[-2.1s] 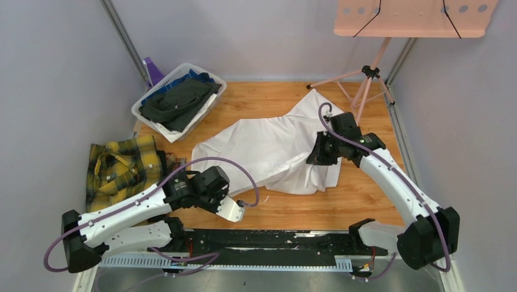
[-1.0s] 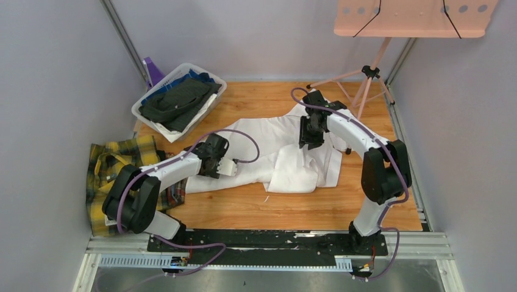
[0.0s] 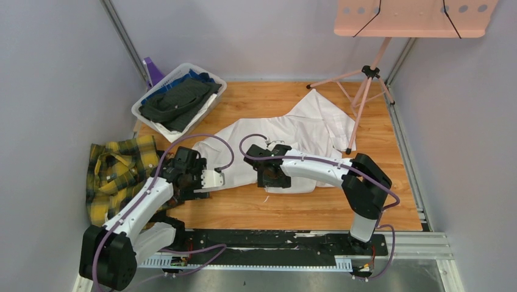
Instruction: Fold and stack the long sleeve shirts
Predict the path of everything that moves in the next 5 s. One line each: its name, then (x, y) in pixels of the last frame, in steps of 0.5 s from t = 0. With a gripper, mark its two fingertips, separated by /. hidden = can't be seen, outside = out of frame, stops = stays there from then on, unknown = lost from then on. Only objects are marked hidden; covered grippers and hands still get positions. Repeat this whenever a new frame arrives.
white long sleeve shirt: (276, 148) (276, 148) (277, 149) (278, 150) (279, 153) (280, 159) stops
robot's left gripper: (190, 170)/(191, 192) (192, 173)/(192, 185) (190, 179)/(190, 179) (187, 176)/(187, 176) (184, 174)/(184, 174) (183, 176)/(183, 176) (180, 183)/(180, 183) (185, 170)/(185, 170) (182, 181)/(182, 181) (183, 181)/(183, 181) (182, 185)/(182, 185)
robot's right gripper: (267, 186)/(283, 186) (276, 191)/(277, 191) (297, 198)/(298, 198) (324, 184)/(325, 184) (330, 197)/(331, 198) (303, 157)/(305, 158) (293, 135)/(304, 140) (323, 180)/(335, 188) (332, 183)/(332, 184) (325, 174)/(339, 179) (332, 173)/(343, 179)

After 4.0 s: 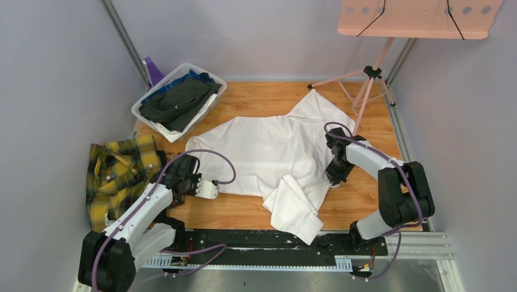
robot's left gripper: (181, 182)/(181, 182) (183, 181)/(183, 181) (181, 185)/(181, 185) (180, 188)/(180, 188) (180, 190)/(180, 190) (180, 190)/(180, 190) (179, 190)/(179, 190) (178, 190)/(178, 190) (180, 186)/(179, 190) (182, 161)/(181, 184) (183, 132)/(192, 157)
robot's right gripper: (333, 183)/(334, 183) (323, 173)/(338, 179) (332, 173)/(343, 179) (343, 136)/(352, 142) (357, 146)/(361, 148) (357, 151)/(371, 160) (314, 201)/(334, 208) (325, 206)/(327, 207) (319, 191)/(331, 197) (306, 223)/(326, 228) (298, 200)/(301, 201)

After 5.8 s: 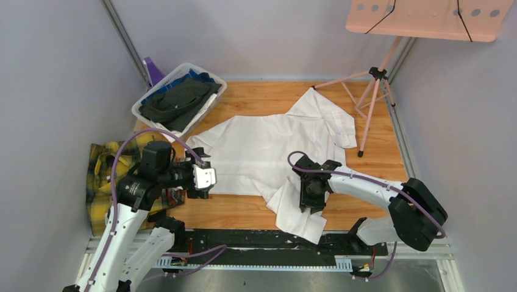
white long sleeve shirt: (279, 158) (279, 156) (279, 156) (278, 156) (278, 156) (277, 155) (276, 153) stops
robot's left gripper: (210, 158)/(213, 184) (218, 158)/(220, 185) (248, 165)/(248, 192) (259, 168)/(256, 192) (261, 167)/(256, 183) (258, 171)/(258, 171) (270, 130)/(270, 130) (270, 119)/(270, 119) (257, 100)/(257, 100) (255, 98)/(255, 98) (253, 99)/(253, 99)
robot's right gripper: (303, 211)/(310, 212) (288, 185)/(289, 185) (262, 165)/(263, 165) (257, 157)/(257, 158) (254, 155)/(255, 156) (257, 156)/(261, 159) (300, 155)/(308, 162) (313, 179)/(315, 181) (329, 166)/(342, 178) (325, 180)/(331, 186) (336, 184)/(337, 185)

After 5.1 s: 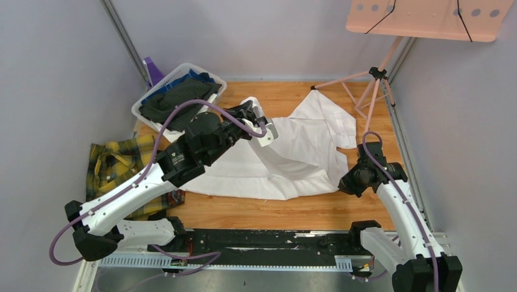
robot's left gripper: (252, 102)/(252, 102) (256, 110)/(256, 110) (260, 112)/(260, 112) (264, 95)/(264, 95) (264, 98)/(264, 98) (261, 102)/(261, 102) (237, 134)/(242, 146) (216, 154)/(227, 174) (243, 169)/(251, 191) (238, 165)/(241, 185) (222, 160)/(223, 164)
robot's right gripper: (339, 188)/(339, 188) (346, 185)/(351, 192) (312, 183)/(314, 185) (327, 194)/(328, 196) (300, 173)/(300, 174) (303, 166)/(304, 167) (320, 171)/(321, 173) (312, 163)/(315, 167) (312, 172)/(313, 173) (315, 178)/(316, 178) (318, 187)/(319, 188)

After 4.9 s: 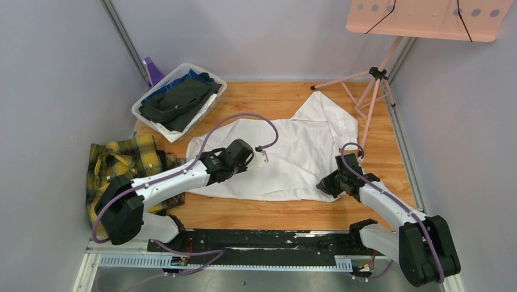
white long sleeve shirt: (276, 155) (276, 155) (276, 155) (276, 155) (276, 155) (276, 155) (276, 155) (276, 156) (276, 162) stops
robot's left gripper: (229, 159)/(230, 163) (196, 165)/(200, 175) (243, 152)/(247, 170) (225, 170)/(227, 180) (202, 175)/(206, 188) (202, 160)/(210, 178) (206, 161)/(212, 174) (206, 165)/(210, 177) (212, 182)/(215, 201) (210, 135)/(221, 153) (205, 149)/(213, 167)
robot's right gripper: (318, 185)/(318, 186) (320, 189)/(320, 190) (321, 190)/(321, 191) (322, 190)/(322, 190) (325, 189)/(326, 190) (323, 184)/(323, 185) (304, 179)/(305, 179) (310, 189)/(310, 190) (318, 187)/(320, 188) (307, 142)/(313, 145) (312, 155)/(317, 158)

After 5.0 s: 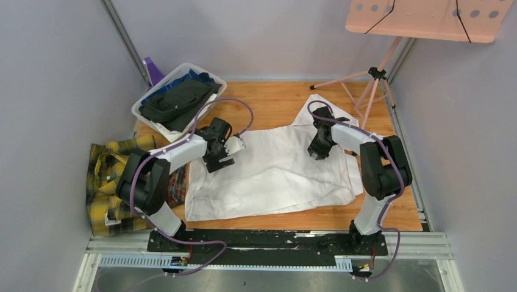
robot's left gripper: (205, 149)/(213, 168) (208, 147)/(213, 164) (202, 154)/(203, 160) (186, 136)/(187, 150) (192, 118)/(198, 139) (219, 142)/(228, 160) (218, 135)/(229, 151) (218, 147)/(218, 147) (214, 144)/(214, 144) (210, 146)/(210, 146) (210, 153)/(210, 153)
robot's right gripper: (313, 155)/(317, 158) (315, 156)/(318, 158) (317, 156)/(319, 157) (317, 156)/(319, 157) (317, 156)/(319, 157) (318, 156)/(319, 157) (318, 156)/(319, 157) (318, 156)/(320, 157) (320, 158)/(321, 159) (320, 157)/(325, 161) (321, 113)/(334, 121)

